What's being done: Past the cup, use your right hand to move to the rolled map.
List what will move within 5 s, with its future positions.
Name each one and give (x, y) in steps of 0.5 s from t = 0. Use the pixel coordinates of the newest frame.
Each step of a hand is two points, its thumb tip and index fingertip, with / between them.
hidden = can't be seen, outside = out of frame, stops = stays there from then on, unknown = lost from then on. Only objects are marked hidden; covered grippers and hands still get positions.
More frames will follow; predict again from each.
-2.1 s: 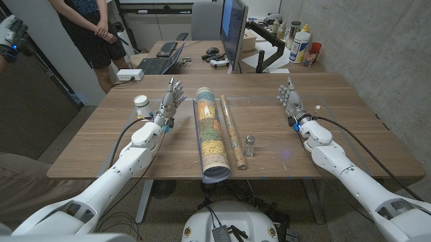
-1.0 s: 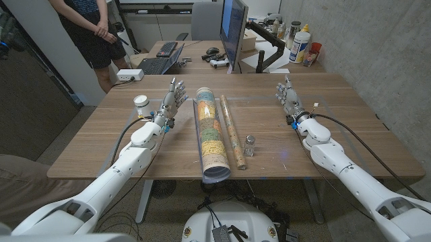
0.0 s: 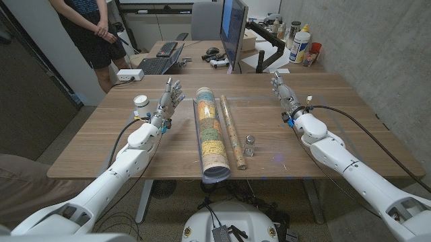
left robot hand: (170, 78)/(178, 81) (168, 78)/(177, 81) (167, 78)/(175, 81) (165, 77)/(173, 80) (164, 77)/(171, 80) (163, 77)/(170, 79) (163, 78)/(170, 81) stops
right robot hand: (276, 72)/(273, 79) (272, 71)/(271, 77) (269, 71)/(269, 76) (265, 71)/(267, 74) (260, 73)/(264, 73) (255, 74)/(261, 73) (249, 77)/(256, 73) (240, 79)/(249, 73) (234, 82)/(243, 74) (230, 85)/(239, 76) (227, 90)/(236, 80)

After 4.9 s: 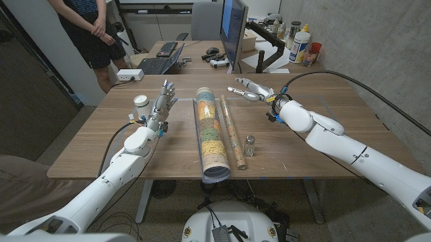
right robot hand: (228, 89)/(237, 79) (224, 94)/(232, 83) (219, 99)/(227, 85) (213, 103)/(221, 86) (208, 107)/(216, 88) (203, 111)/(209, 89) (201, 115)/(202, 91) (200, 118)/(199, 93) (198, 122)/(198, 97) (197, 126)/(196, 100) (197, 129)/(195, 105)

